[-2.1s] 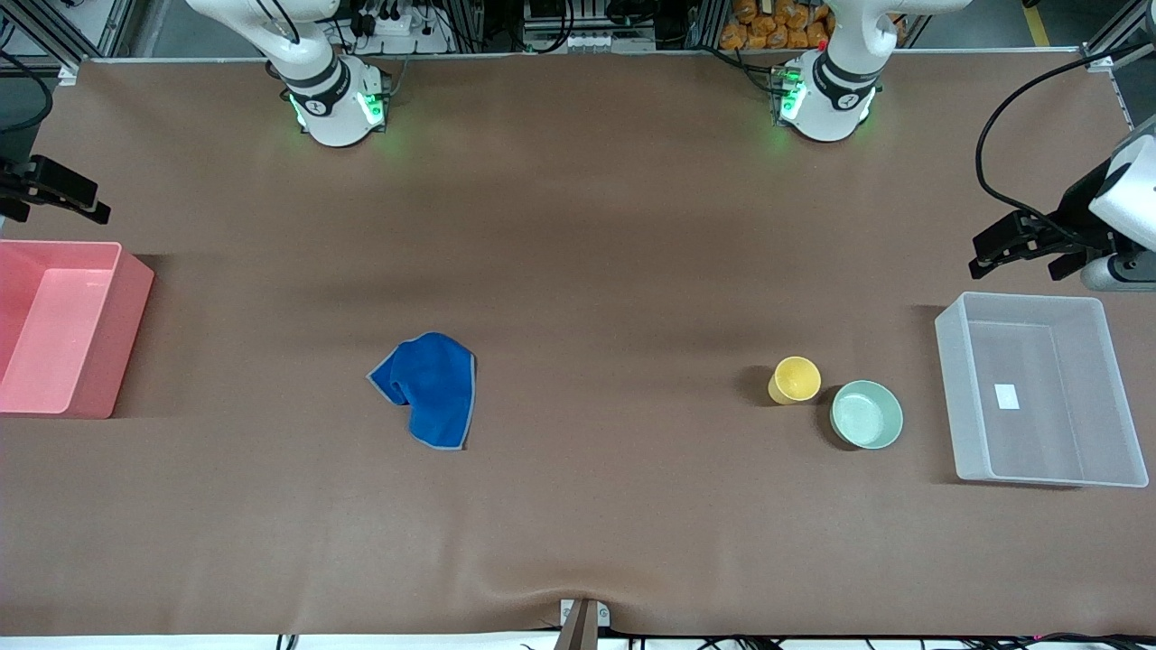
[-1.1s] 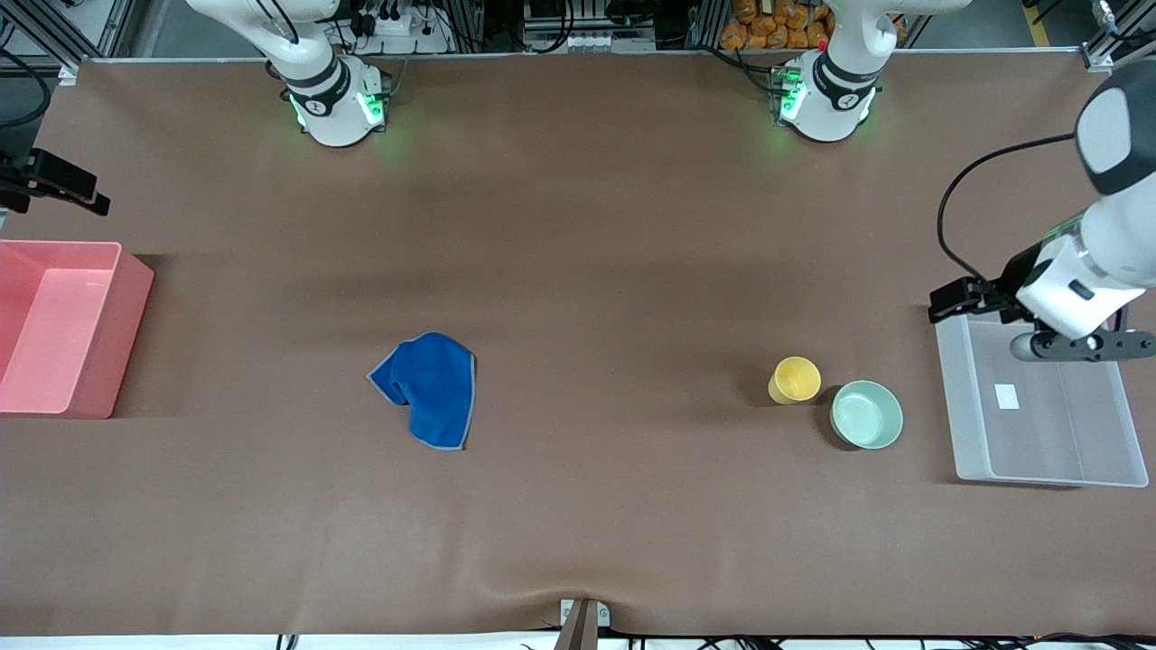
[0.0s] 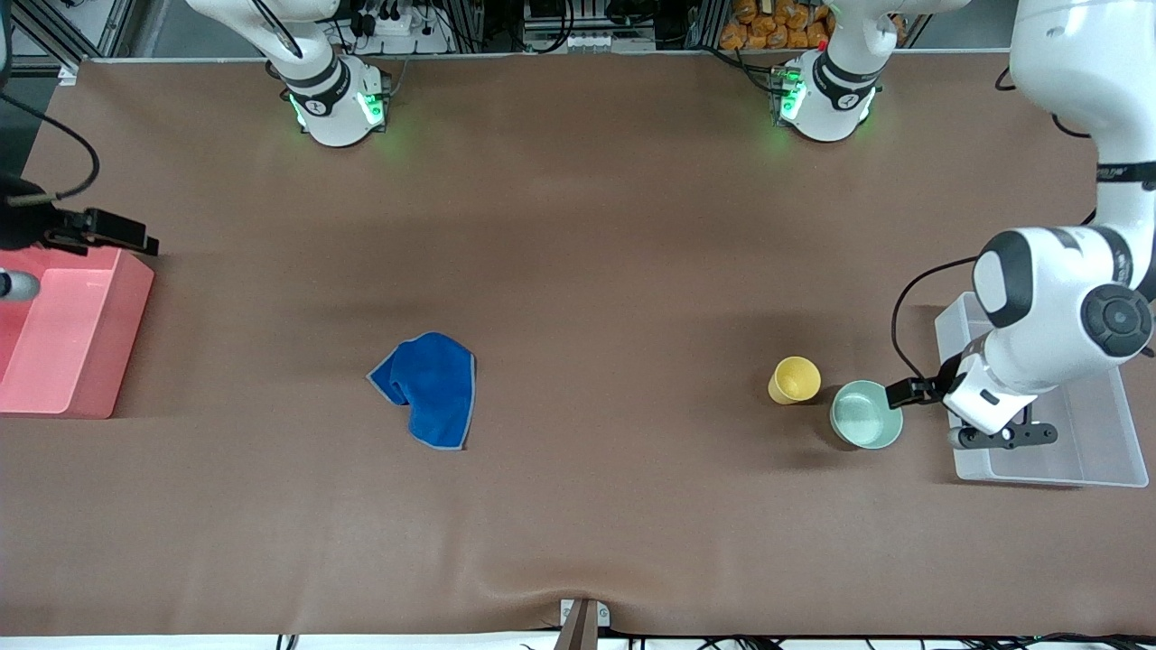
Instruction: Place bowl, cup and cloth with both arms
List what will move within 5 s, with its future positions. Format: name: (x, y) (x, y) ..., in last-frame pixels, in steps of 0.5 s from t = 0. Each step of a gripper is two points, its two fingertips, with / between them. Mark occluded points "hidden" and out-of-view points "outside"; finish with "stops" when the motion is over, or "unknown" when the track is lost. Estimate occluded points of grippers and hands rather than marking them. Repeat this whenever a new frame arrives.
mint green bowl: (867, 415) (867, 416) (871, 426) (875, 436) (932, 415) (997, 391) (1026, 371) (1012, 360) stops
robot's left gripper: (893, 405)/(946, 401) (881, 420)/(928, 416) (884, 421)/(907, 419) (901, 430)/(902, 430) (988, 432)/(989, 431) (1098, 393)/(1099, 393) (1055, 373)/(1056, 373) (1037, 363)/(1038, 363) (1030, 363)/(1034, 363) (1026, 382)/(1066, 388) (995, 413)/(1050, 415)
robot's right gripper: (93, 250)/(156, 250) (167, 320)/(223, 320) (221, 358)/(271, 358) (265, 389)/(307, 402) (309, 395)/(344, 415) (333, 399)/(363, 429) (351, 404)/(375, 440) (367, 379)/(391, 415) (384, 363)/(409, 399) (408, 367)/(422, 384) (411, 378)/(412, 379)

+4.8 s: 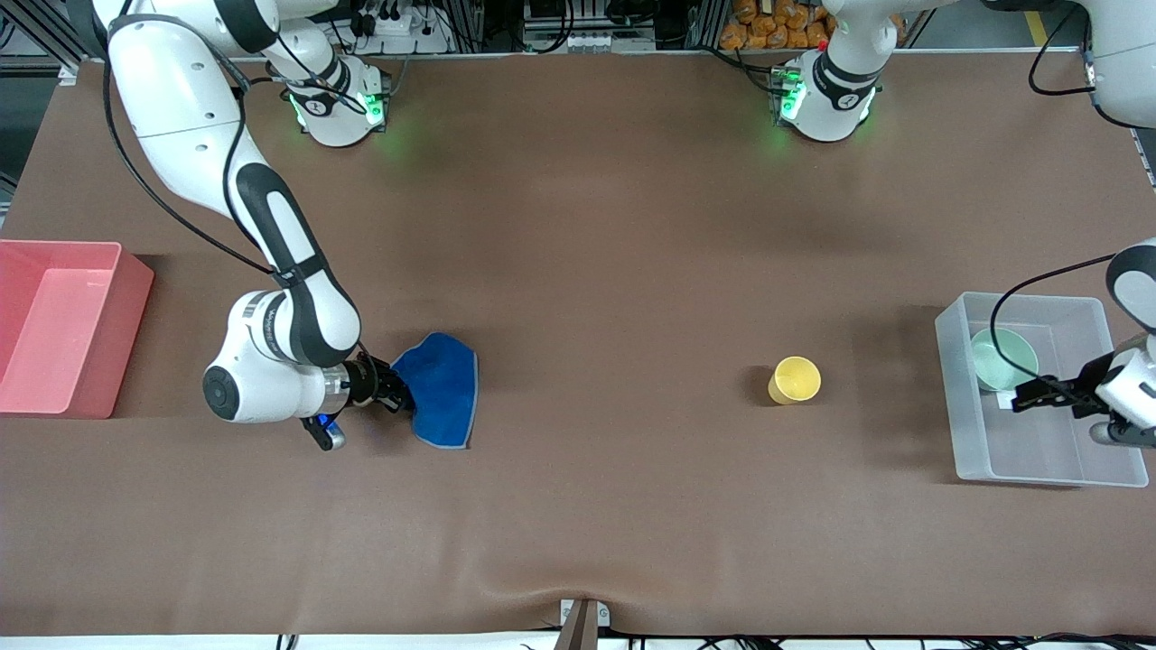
blue cloth: (437, 386) (414, 398) (365, 396) (279, 353) (180, 315) (119, 291) (44, 283) (33, 303) (20, 326) (12, 340) (17, 348)
yellow cup: (795, 381) (795, 381) (795, 381) (795, 381) (795, 381) (798, 383) (891, 403) (984, 410) (1038, 423) (1025, 431) (1021, 434)
robot's left gripper: (1016, 408)/(1071, 412) (919, 414)/(969, 410) (830, 391)/(879, 386) (811, 374)/(857, 370) (814, 370)/(834, 369) (818, 377)/(819, 377) (917, 397)/(919, 397) (1089, 390)/(1090, 390) (1065, 424)/(1066, 424) (1048, 427)/(1050, 427) (1028, 432)/(1055, 433)
robot's right gripper: (414, 377)/(415, 378) (391, 387)/(392, 388) (342, 383)/(343, 384) (252, 340)/(254, 340) (149, 300)/(151, 301) (84, 280)/(85, 280) outside outside outside outside outside

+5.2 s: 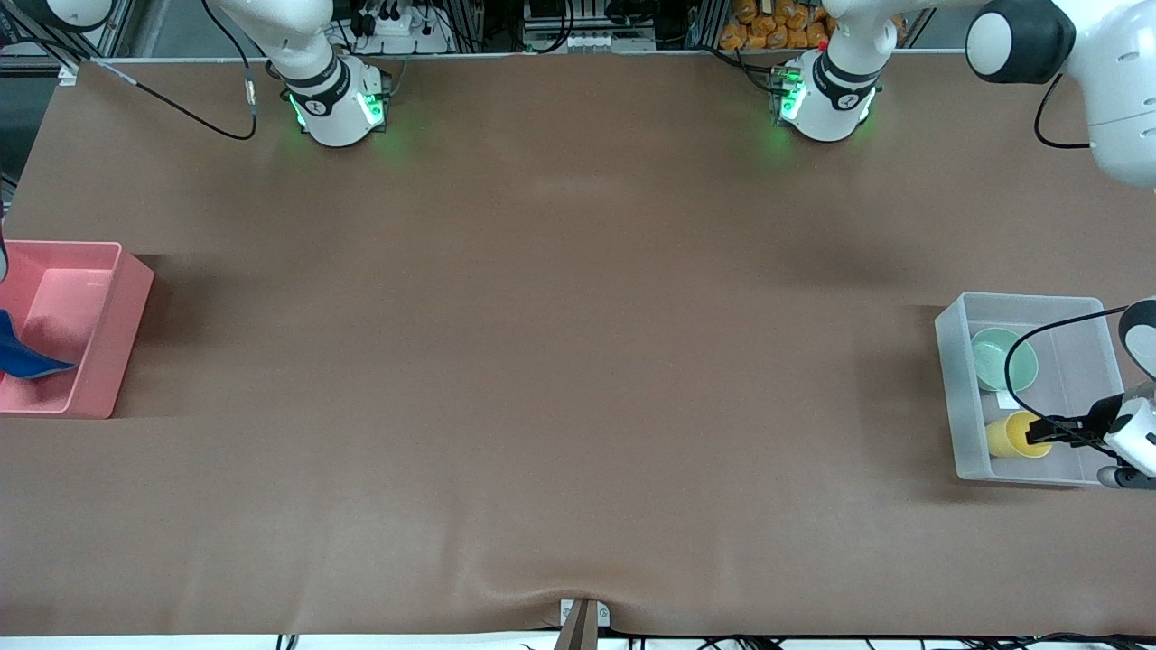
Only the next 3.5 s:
robot's left gripper: (1031, 439)/(1069, 441) (1027, 418)/(1089, 422) (980, 414)/(1043, 405) (995, 323)/(1063, 320) (1004, 251)/(1073, 255) (1015, 277)/(1088, 281) (992, 276)/(1066, 282) (993, 277)/(1067, 283)
robot's right gripper: outside outside outside/(41, 296) (27, 279)/(95, 275) (54, 246)/(121, 252) (58, 205)/(125, 214) (55, 200)/(122, 210) (49, 207)/(116, 217)

